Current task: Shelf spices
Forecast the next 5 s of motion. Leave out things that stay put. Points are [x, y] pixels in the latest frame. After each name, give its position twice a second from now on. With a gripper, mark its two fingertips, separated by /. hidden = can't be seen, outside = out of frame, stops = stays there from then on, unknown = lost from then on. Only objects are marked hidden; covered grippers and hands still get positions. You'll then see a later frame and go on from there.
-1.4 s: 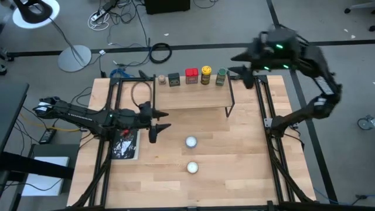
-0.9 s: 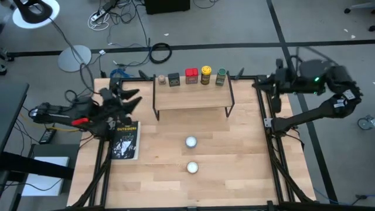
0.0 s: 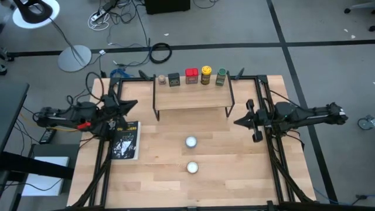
robot's left gripper: [137, 101]/[137, 101] [145, 109]/[145, 109] [139, 108]/[139, 108] [139, 108]/[139, 108] [143, 113]/[143, 113] [143, 115]/[143, 115] [144, 116]/[144, 116] [145, 117]/[145, 117] stops
robot's right gripper: [233, 122]/[233, 122] [237, 122]/[237, 122] [242, 119]/[242, 119] [238, 121]/[238, 121] [234, 123]/[234, 123] stops

